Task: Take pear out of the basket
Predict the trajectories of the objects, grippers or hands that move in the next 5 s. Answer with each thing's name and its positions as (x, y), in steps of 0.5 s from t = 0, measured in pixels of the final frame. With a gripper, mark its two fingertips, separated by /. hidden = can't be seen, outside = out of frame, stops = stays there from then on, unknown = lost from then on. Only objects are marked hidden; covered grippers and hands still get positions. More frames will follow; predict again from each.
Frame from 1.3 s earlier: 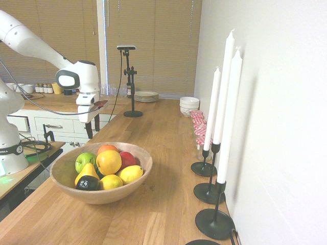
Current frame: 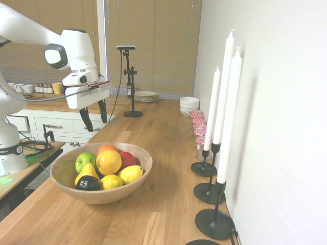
yellow apple-like fruit: (109, 162) (109, 162) (109, 162) (109, 162) (109, 162) (109, 163) (113, 147) (126, 111) (132, 106) (131, 124) (129, 137)
robot gripper: (91, 131)/(105, 123) (81, 141)/(97, 131) (82, 151)/(100, 139) (91, 159)/(108, 146) (101, 167)/(116, 153) (104, 172)/(118, 158) (109, 155)/(121, 143) (125, 117)/(131, 109) (133, 109)/(135, 104) (131, 128)/(134, 121) (130, 143)/(132, 135)

